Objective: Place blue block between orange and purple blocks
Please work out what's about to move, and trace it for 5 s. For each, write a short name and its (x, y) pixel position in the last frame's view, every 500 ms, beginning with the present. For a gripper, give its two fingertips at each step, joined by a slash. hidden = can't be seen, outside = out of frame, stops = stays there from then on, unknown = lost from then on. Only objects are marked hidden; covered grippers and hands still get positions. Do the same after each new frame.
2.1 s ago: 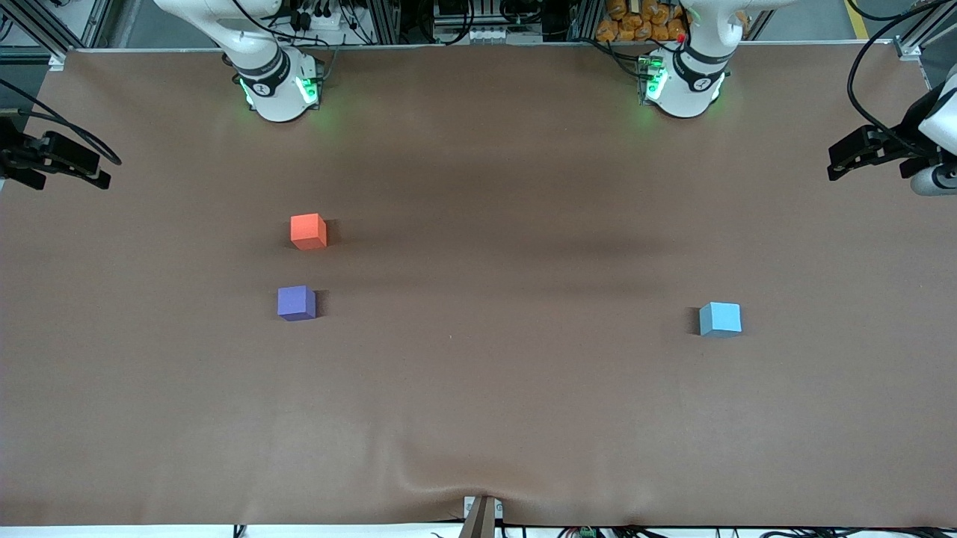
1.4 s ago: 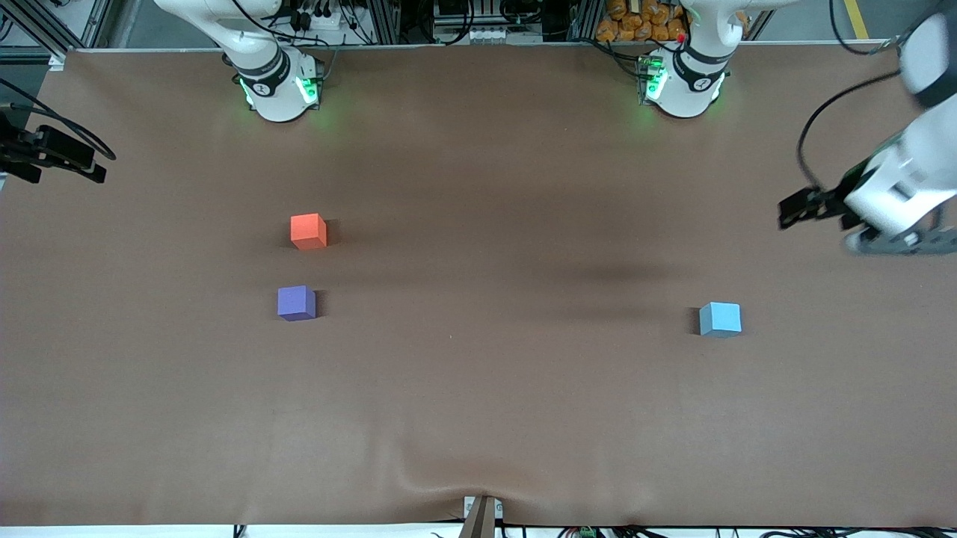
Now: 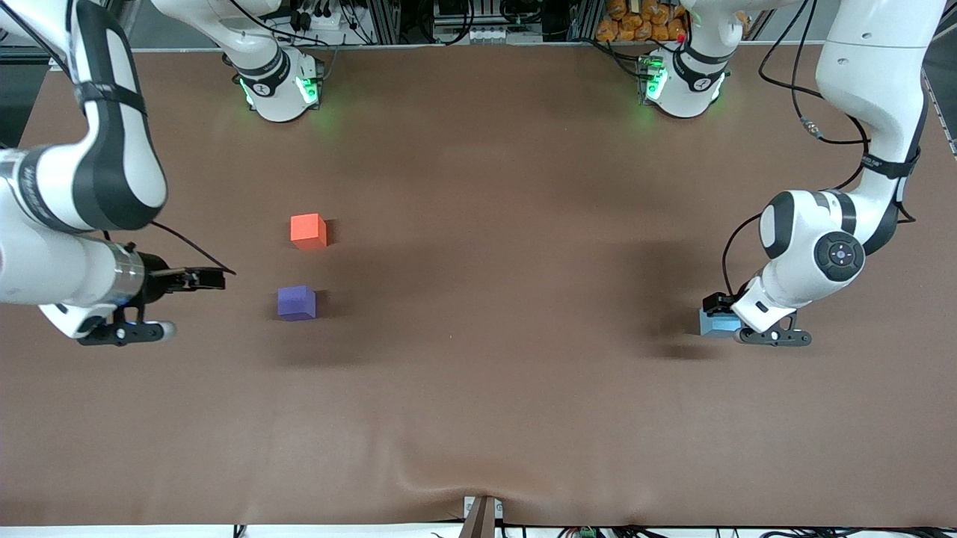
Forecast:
light blue block: (721, 318) (721, 318) (707, 324) (585, 307) (510, 286) (471, 264) (455, 254) stops
robot's left gripper: (710, 314)/(751, 316) (707, 315)/(744, 317) (698, 318)/(721, 320) (585, 305)/(608, 312) (475, 261)/(496, 270) (446, 242)/(466, 250) (447, 243)/(486, 254) (622, 279)/(677, 279) (787, 280)/(847, 274) (815, 243)/(876, 236) (812, 231)/(874, 225)
robot's right gripper: (174, 287)/(222, 284) (193, 289)/(240, 284) (211, 262)/(257, 255) (206, 264)/(254, 261) (238, 267)/(287, 261) (253, 271)/(299, 266) (266, 265)/(313, 258) (310, 249)/(357, 247) (363, 228)/(407, 241) (415, 227)/(454, 243) (428, 237)/(464, 251)

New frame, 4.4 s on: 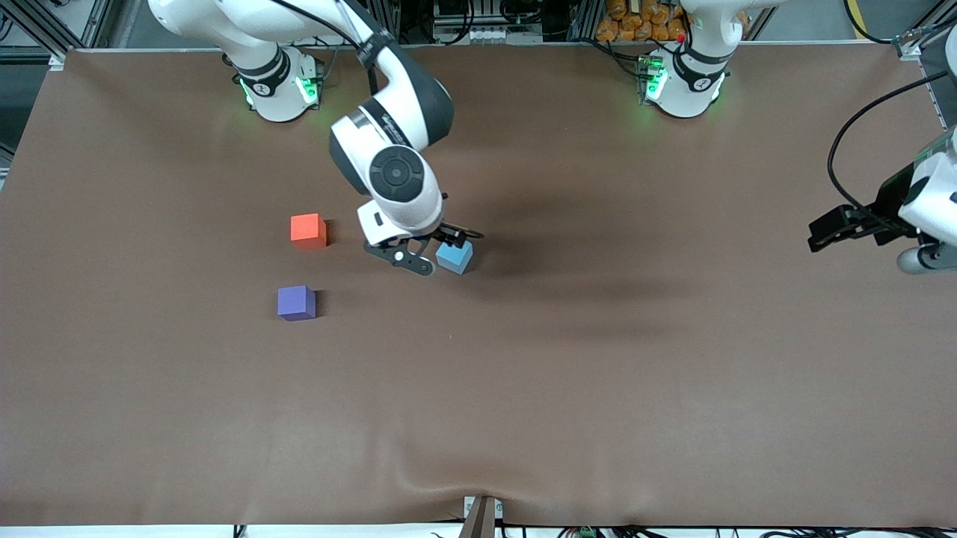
light blue block: (455, 254) (453, 256) (452, 258) (450, 260) (396, 261) (343, 263) (299, 268) stops
robot's left gripper: (814, 247)/(874, 240) (814, 231)/(876, 225) (809, 226)/(872, 221) (808, 203)/(872, 198) (810, 202)/(875, 197) (815, 198)/(880, 193) (812, 196)/(877, 191) (813, 196)/(878, 191) (816, 194)/(880, 189) (808, 197)/(871, 193) (807, 199)/(870, 195)
robot's right gripper: (410, 225)/(450, 241) (428, 236)/(464, 250) (437, 239)/(472, 252) (439, 244)/(465, 255) (417, 243)/(438, 251) (321, 256)/(345, 256) (286, 264)/(308, 261) (286, 257)/(307, 254) (285, 256)/(306, 255) (291, 263)/(312, 263) (281, 264)/(316, 263)

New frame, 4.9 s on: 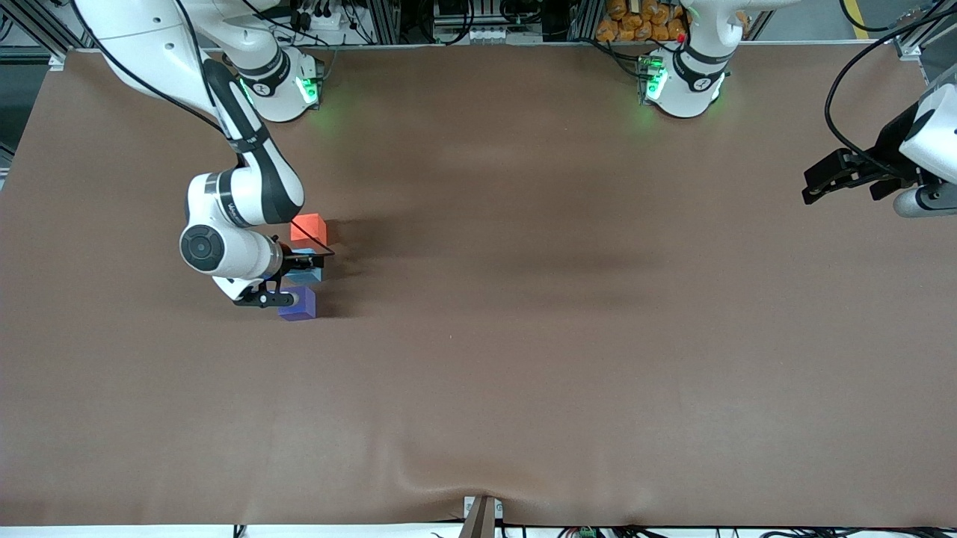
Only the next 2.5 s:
robot's right gripper: (283, 264)/(316, 264) (243, 274)/(284, 274) (114, 257)/(161, 255) (38, 206)/(98, 203) (48, 178)/(107, 178) (48, 179)/(107, 178)

